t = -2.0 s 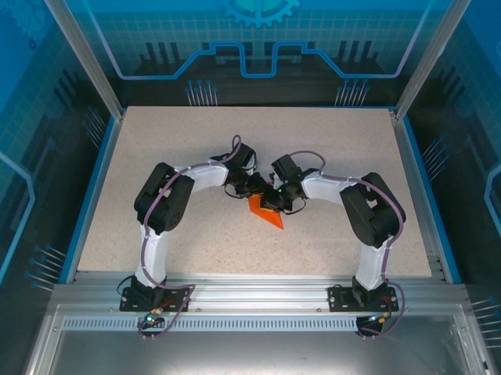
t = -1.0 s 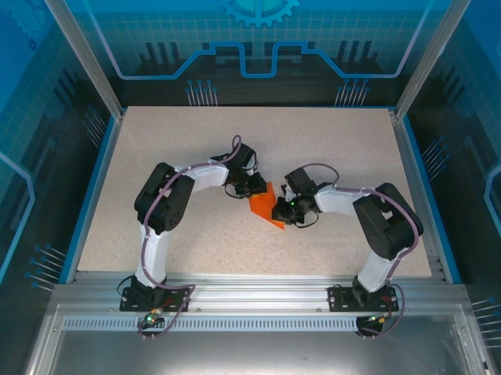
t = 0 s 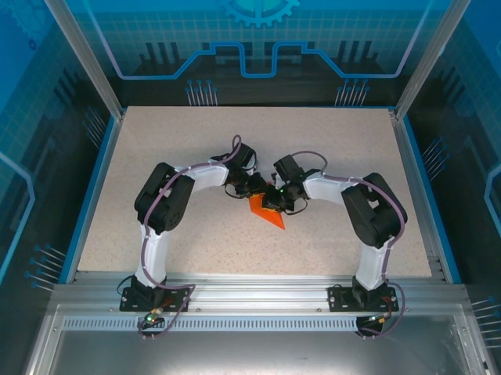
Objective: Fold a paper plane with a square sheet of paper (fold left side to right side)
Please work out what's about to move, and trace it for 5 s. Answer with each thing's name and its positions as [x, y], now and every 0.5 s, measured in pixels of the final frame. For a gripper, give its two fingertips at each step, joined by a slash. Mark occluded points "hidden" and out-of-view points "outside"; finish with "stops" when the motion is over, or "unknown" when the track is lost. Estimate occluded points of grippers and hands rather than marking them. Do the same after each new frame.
orange folded paper: [265, 204] [265, 204] [265, 204] [265, 204] [266, 203] [266, 203] [267, 197] [272, 175] [275, 169] [277, 170] hidden
robot's left gripper: [260, 194]/[264, 193] [260, 194]/[264, 193] [260, 194]/[264, 192] [255, 183]/[263, 180] [245, 187]/[254, 182] [262, 190]/[267, 187] [266, 182]/[267, 182] [269, 151]/[269, 151] [273, 149]/[273, 149] [252, 154]/[262, 152] [201, 170]/[218, 167]
robot's right gripper: [264, 207]/[266, 208] [267, 214]/[269, 214] [278, 226]/[280, 227] [291, 227]/[298, 229] [286, 211]/[297, 211] [288, 211]/[299, 212] [291, 193]/[303, 197] [285, 186]/[293, 189] [279, 183]/[281, 185] [285, 186]/[286, 186] [286, 194]/[288, 192]

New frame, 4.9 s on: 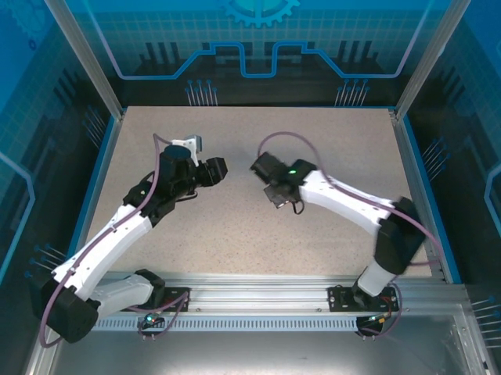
orange folded paper: hidden [272, 192] [272, 192] [272, 192] [272, 192] [276, 193] [276, 198] [279, 198] [277, 203] [275, 208] [272, 209]
robot's left gripper: [208, 166]/[224, 163] [191, 171]/[209, 167] [190, 175]/[210, 171] [224, 189]/[241, 185] [257, 195]/[270, 191] [270, 190]/[273, 189] [271, 194]/[271, 194] [274, 192]/[275, 192] [263, 193]/[271, 193] [256, 197]/[269, 203] [269, 221]/[283, 230]
robot's right gripper: [283, 192]/[285, 191] [281, 199]/[282, 195] [267, 224]/[279, 201] [282, 205]/[309, 195] [296, 204]/[314, 208] [296, 199]/[308, 203] [292, 189]/[299, 192] [287, 187]/[292, 190] [291, 192]/[291, 192] [289, 194]/[289, 194] [283, 200]/[283, 200]

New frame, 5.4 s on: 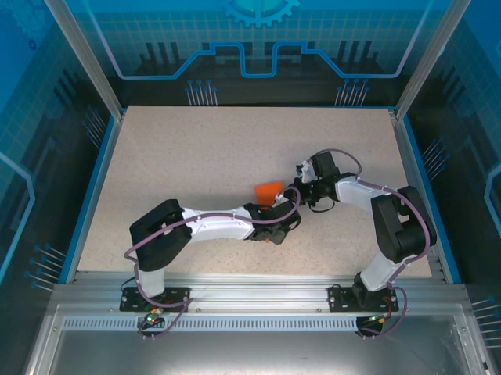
robot's left gripper: [267, 222]/[280, 231] [266, 225]/[274, 229] [267, 226]/[272, 230] [267, 226]/[271, 228] [264, 223]/[268, 224] [266, 222]/[270, 222] [268, 222]/[271, 222] [269, 223]/[272, 223] [270, 223]/[273, 223] [271, 223]/[276, 223] [266, 216]/[274, 216]
robot's right gripper: [282, 198]/[282, 198] [281, 198]/[281, 198] [280, 199]/[282, 200] [292, 188]/[301, 193] [291, 204]/[301, 209] [274, 206]/[283, 210] [270, 201]/[279, 205] [274, 200]/[283, 204] [270, 203]/[278, 206] stops

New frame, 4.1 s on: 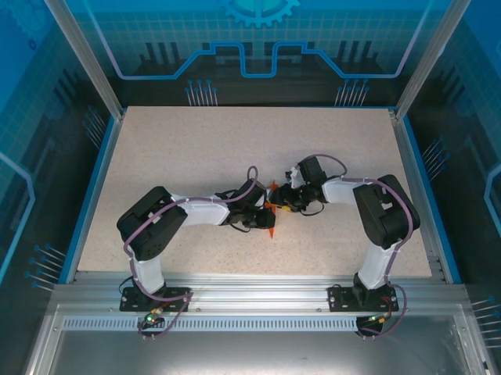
robot's left gripper: [270, 223]/[273, 223] [271, 223]/[277, 223] [263, 213]/[272, 212] [258, 204]/[266, 202] [263, 203]/[265, 202] [262, 203]/[264, 202] [263, 201]/[265, 201] [263, 200]/[265, 200] [264, 199]/[265, 199] stops
robot's right gripper: [270, 203]/[278, 206] [271, 203]/[277, 206] [271, 203]/[277, 206] [271, 203]/[277, 206] [270, 203]/[277, 206] [270, 203]/[278, 206] [269, 206]/[274, 207] [261, 218]/[265, 220] [262, 221]/[267, 223] [262, 222]/[266, 224] [269, 218]/[275, 219]

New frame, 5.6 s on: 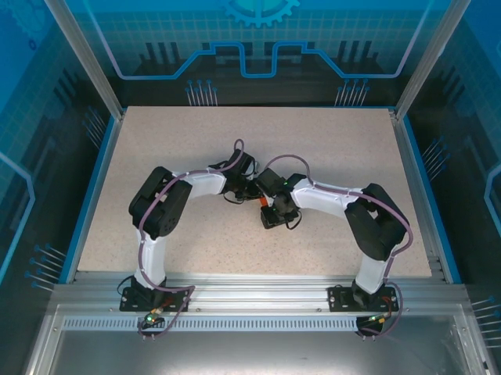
robot's left gripper: [261, 196]/[263, 195] [260, 194]/[261, 194] [260, 194]/[261, 194] [260, 194]/[261, 194] [260, 194]/[261, 194] [260, 194]/[261, 194] [260, 194]/[261, 193] [256, 192]/[260, 192] [247, 185]/[251, 184] [268, 188]/[270, 188] [272, 188]/[274, 188]
robot's right gripper: [269, 224]/[278, 222] [270, 222]/[277, 220] [272, 217]/[280, 215] [263, 212]/[268, 213] [261, 216]/[266, 217] stops

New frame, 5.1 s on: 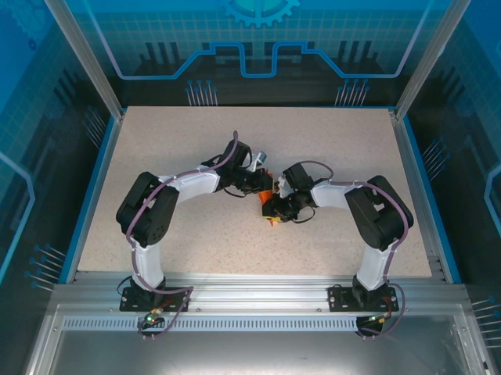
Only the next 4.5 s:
robot's right gripper: [263, 217]/[268, 219] [263, 217]/[268, 219] [263, 217]/[268, 219] [263, 217]/[268, 219] [263, 217]/[268, 219] [263, 217]/[268, 219] [263, 217]/[268, 218] [261, 220]/[266, 222] [261, 221]/[265, 223] [270, 231]/[274, 233]

